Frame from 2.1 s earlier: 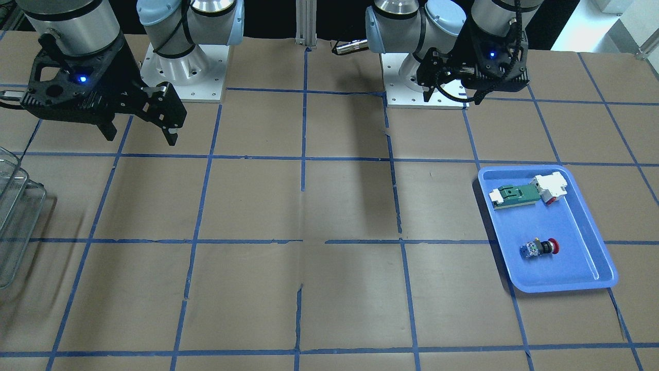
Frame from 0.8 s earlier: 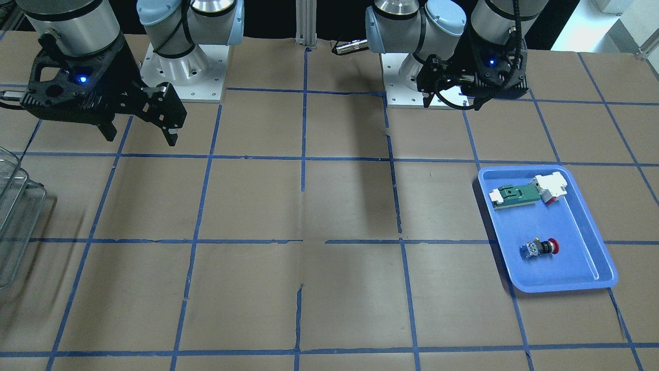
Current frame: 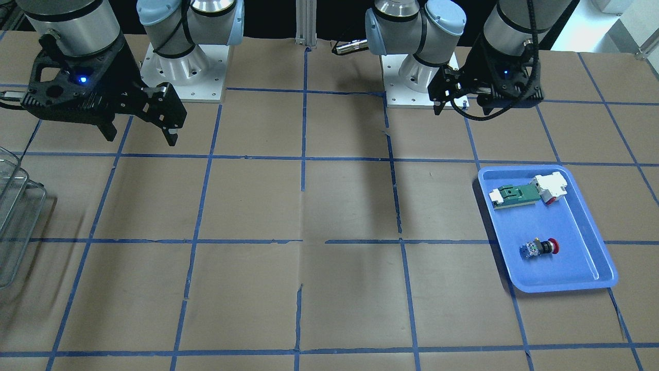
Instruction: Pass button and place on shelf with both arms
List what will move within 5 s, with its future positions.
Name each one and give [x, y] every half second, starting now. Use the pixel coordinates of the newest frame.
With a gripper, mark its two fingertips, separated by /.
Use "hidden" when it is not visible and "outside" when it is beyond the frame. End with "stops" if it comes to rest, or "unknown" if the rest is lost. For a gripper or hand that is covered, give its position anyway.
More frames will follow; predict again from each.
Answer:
red push button: [542, 247] [542, 247] [542, 247] [542, 247] [542, 247] [542, 247] [542, 247] [542, 247] [541, 247] [518, 243] [482, 235]
robot's left gripper: [482, 112]/[438, 112] [549, 127]/[513, 139] [597, 148]/[590, 178] [594, 182]/[605, 217] [581, 210]/[600, 245] [559, 226]/[579, 260] [546, 232]/[563, 265] [543, 232]/[558, 265] [542, 242]/[548, 257] [541, 240]/[547, 255] [505, 232]/[511, 249]

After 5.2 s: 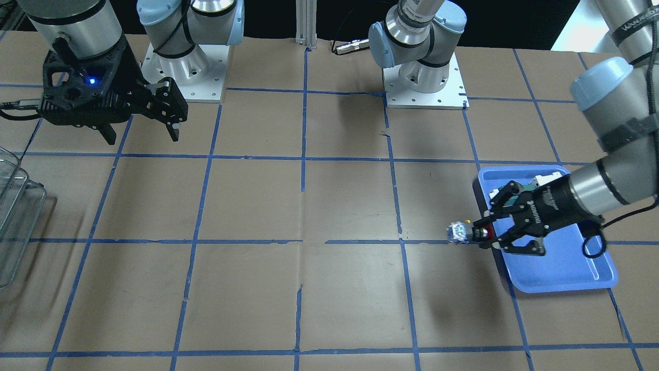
red push button: [471, 233] [408, 209] [345, 186] [282, 162] [267, 155] [256, 148] [245, 142] [244, 140] [244, 138] stops
robot's left gripper: [479, 227]/[485, 246] [381, 197]/[383, 217] [318, 168]/[319, 187] [283, 154]/[284, 173] [267, 147]/[267, 166] [259, 140]/[259, 159] [259, 137]/[258, 156] [258, 136]/[258, 155] stops
robot's right gripper: [174, 137]/[116, 140] [186, 121]/[131, 140] [193, 98]/[152, 135] [203, 104]/[184, 149] [219, 119]/[216, 164] [228, 117]/[226, 162] [230, 115]/[227, 160] [233, 112]/[232, 157] [238, 112]/[236, 154] [240, 125]/[239, 148] [240, 127]/[240, 147]

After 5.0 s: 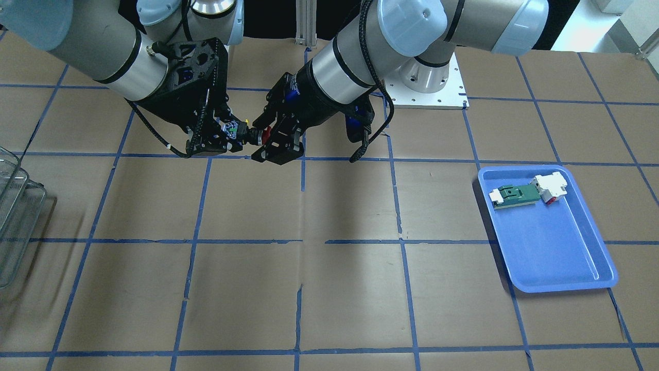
red push button: [246, 133] [235, 140] [168, 162] [85, 189] hidden hidden hidden hidden hidden hidden hidden
robot's left gripper: [256, 132]/[256, 155] [257, 124]/[256, 167] [282, 138]/[283, 180] [364, 154]/[358, 192] [459, 149]/[437, 177] [497, 123]/[465, 145] [505, 117]/[465, 129] [487, 117]/[445, 117] [479, 111]/[436, 109] [466, 108]/[423, 105] [466, 106]/[423, 105]
robot's right gripper: [240, 127]/[240, 147] [238, 128]/[237, 148] [174, 152]/[170, 172] [58, 181]/[49, 202] outside outside outside outside [12, 144]/outside [131, 131]/[93, 170] [183, 135]/[129, 159]

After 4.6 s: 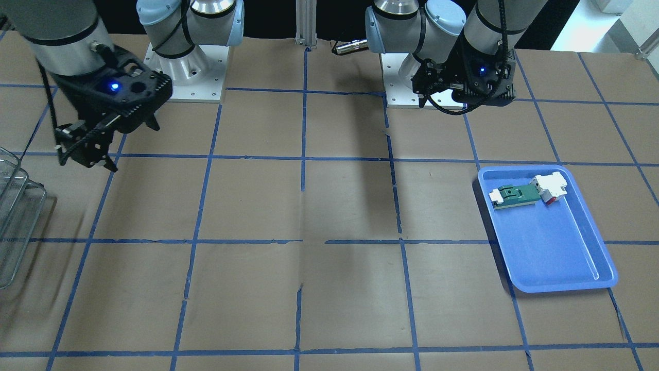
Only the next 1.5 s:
robot's right gripper: [152, 129]/[112, 167] [182, 138]/[125, 157] [170, 147]/[113, 151] [159, 148]/[102, 144]

